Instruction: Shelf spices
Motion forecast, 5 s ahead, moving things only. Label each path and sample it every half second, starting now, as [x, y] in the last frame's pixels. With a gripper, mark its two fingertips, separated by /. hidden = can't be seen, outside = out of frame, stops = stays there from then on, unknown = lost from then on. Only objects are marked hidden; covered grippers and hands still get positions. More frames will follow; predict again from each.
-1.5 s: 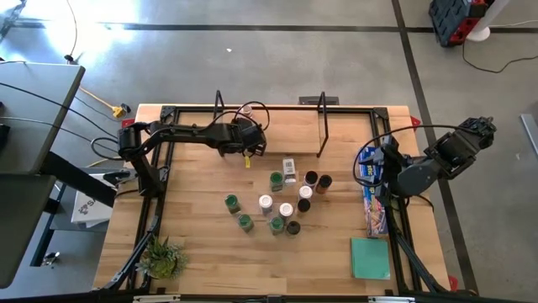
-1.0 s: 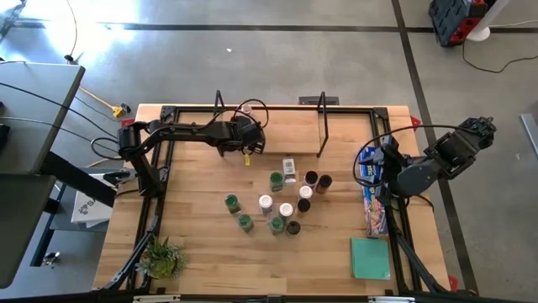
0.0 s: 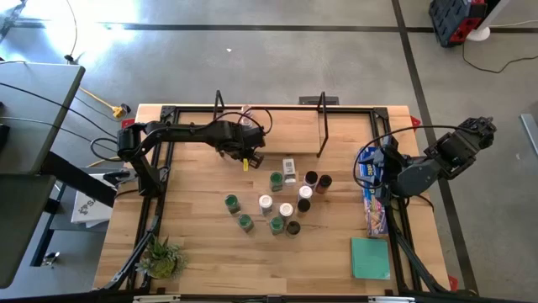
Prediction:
robot's left gripper: [241, 153]/[246, 156] [243, 147]/[245, 147] [243, 145]/[245, 146] [243, 143]/[244, 144] [238, 139]/[240, 140] [258, 142]/[258, 142] [249, 140]/[250, 140] [246, 141]/[246, 141] [248, 137]/[248, 137] [254, 146]/[254, 146] [230, 164]/[231, 164]
robot's right gripper: [356, 178]/[359, 164] [356, 178]/[359, 164] [356, 178]/[359, 164] [356, 178]/[359, 164] [356, 178]/[359, 164] [356, 178]/[359, 164] [356, 178]/[359, 164] [356, 178]/[359, 164] [356, 178]/[359, 164] [351, 177]/[354, 163] [313, 192]/[309, 179]

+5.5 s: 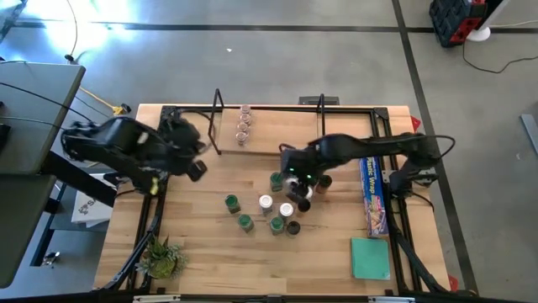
white-capped spice bottle: [304, 195] [304, 195] [304, 195] [309, 198] [319, 205] [330, 212] [328, 222] [323, 217] [323, 215] stops
robot's left gripper: [204, 143]/[204, 143] [193, 130]/[193, 130] [194, 132]/[194, 132] [194, 134]/[194, 134] [194, 134]/[194, 134] [194, 133]/[194, 133] [198, 132]/[198, 132] [198, 133]/[198, 133] [198, 133]/[198, 133] [199, 137]/[199, 137] [203, 137]/[203, 137]
robot's right gripper: [296, 192]/[302, 183] [300, 199]/[312, 192] [299, 194]/[314, 187] [297, 198]/[309, 192] [296, 188]/[306, 184] [322, 203]/[333, 199] [327, 217]/[337, 221] [316, 205]/[331, 212] [332, 222]/[341, 211] [341, 215]/[328, 201] [335, 207]/[322, 196]

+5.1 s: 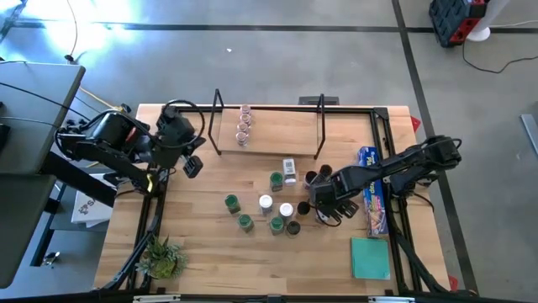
white-capped spice bottle: [323, 212] [322, 205] [321, 201] [321, 200] [320, 200] [318, 198] [289, 180] [268, 174] [266, 172] [264, 156] [242, 135]
robot's left gripper: [205, 139]/[205, 139] [209, 144]/[209, 144] [210, 142]/[210, 142] [210, 143]/[210, 143] [215, 143]/[215, 143] [223, 146]/[223, 146] [263, 157]/[263, 161] [275, 169]/[275, 178] [274, 172]/[274, 180] [267, 158]/[267, 167] [246, 131]/[245, 142]
robot's right gripper: [335, 206]/[323, 195] [337, 205]/[336, 203] [348, 215]/[349, 210] [342, 217]/[345, 203] [332, 214]/[334, 201] [340, 208]/[340, 197] [304, 172]/[299, 162] [287, 165]/[281, 156] [282, 168]/[276, 158] [288, 163]/[289, 142] [257, 138]/[265, 120]

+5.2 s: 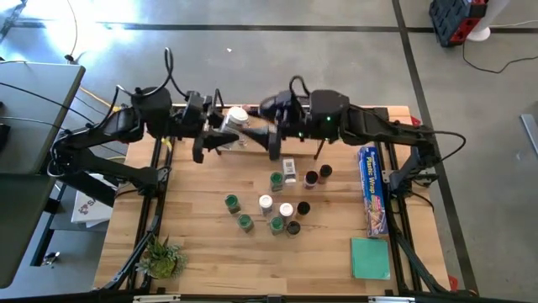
white-capped spice bottle: [233, 126] [233, 126] [235, 126] [252, 101] [262, 91] [259, 104] [257, 109] [259, 109] [261, 109] stops
robot's left gripper: [240, 125]/[239, 136] [240, 123]/[240, 135] [244, 119]/[245, 134] [209, 110]/[213, 125] [187, 91]/[197, 104] [185, 86]/[197, 96] stops
robot's right gripper: [242, 128]/[247, 112] [231, 121]/[236, 107] [231, 118]/[234, 109] [250, 83]/[255, 75] [255, 91]/[256, 82] [251, 108]/[251, 98] [252, 109]/[253, 101] [256, 108]/[258, 100] [259, 110]/[262, 102] [257, 108]/[261, 98] [249, 84]/[253, 73]

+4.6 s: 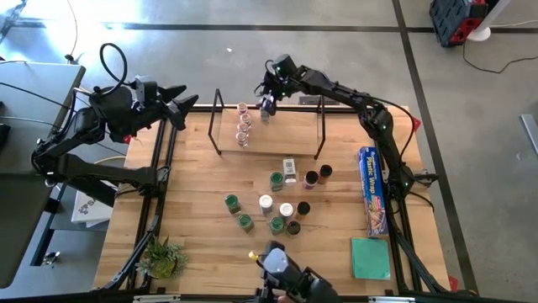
robot's left gripper: [186, 86]/[198, 95] [186, 86]/[198, 95] [194, 85]/[205, 91] [229, 70]/[232, 71] [236, 72]/[236, 72] [238, 92]/[238, 92] [238, 104]/[238, 104] [241, 107]/[241, 107] [240, 98]/[240, 98] [236, 85]/[236, 85] [206, 88]/[206, 88]
robot's right gripper: [256, 104]/[260, 93] [246, 87]/[248, 78] [243, 88]/[244, 86] [292, 79]/[293, 76] [309, 84]/[311, 81] [309, 84]/[310, 82] [308, 80]/[309, 77] [308, 80]/[309, 77] [308, 81]/[309, 78] [302, 120]/[302, 118] [290, 158]/[290, 154]

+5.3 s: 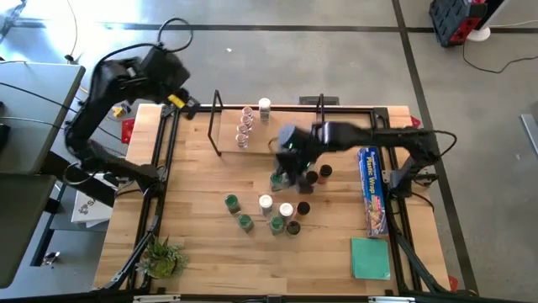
white-capped spice bottle: [266, 205] [266, 205] [266, 205] [265, 198] [264, 161] [263, 125] stops
robot's left gripper: [189, 97]/[189, 97] [177, 114]/[177, 114] [178, 116]/[178, 116] [179, 115]/[179, 115] [182, 111]/[182, 111] stops
robot's right gripper: [280, 189]/[276, 178] [261, 209]/[258, 192] [267, 210]/[264, 195] [256, 191]/[257, 181] [263, 130]/[267, 122] [263, 131]/[266, 122] [260, 126]/[264, 115] [262, 123]/[266, 112] [265, 122]/[270, 110] [276, 174]/[274, 161] [290, 222]/[282, 210]

